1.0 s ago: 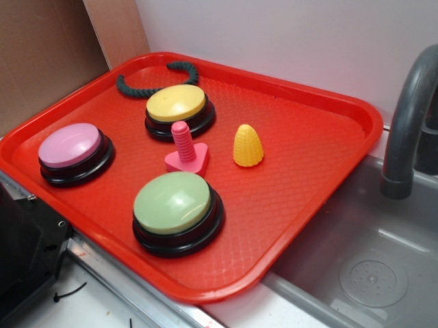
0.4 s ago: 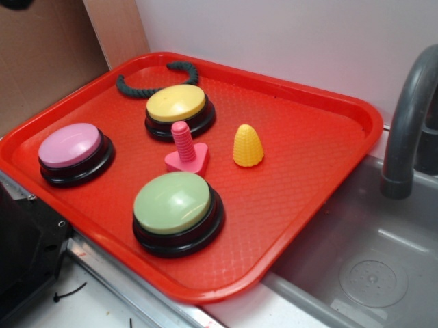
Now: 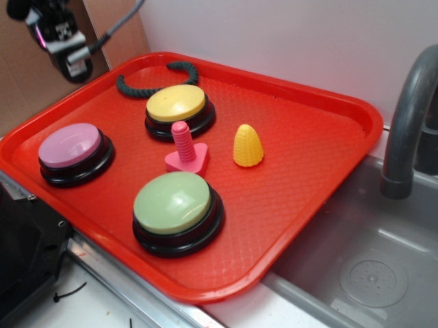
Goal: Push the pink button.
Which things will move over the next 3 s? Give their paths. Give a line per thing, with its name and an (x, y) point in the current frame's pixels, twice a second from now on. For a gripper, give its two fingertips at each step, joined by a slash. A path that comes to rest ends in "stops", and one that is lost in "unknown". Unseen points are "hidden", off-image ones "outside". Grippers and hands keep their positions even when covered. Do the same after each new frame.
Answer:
robot's right gripper: (60, 54)/(84, 76) (50, 107)/(69, 131) (68, 122)/(86, 148) (76, 122)/(96, 146) (62, 101)/(87, 124) (54, 80)/(81, 100) (38, 68)/(65, 87)

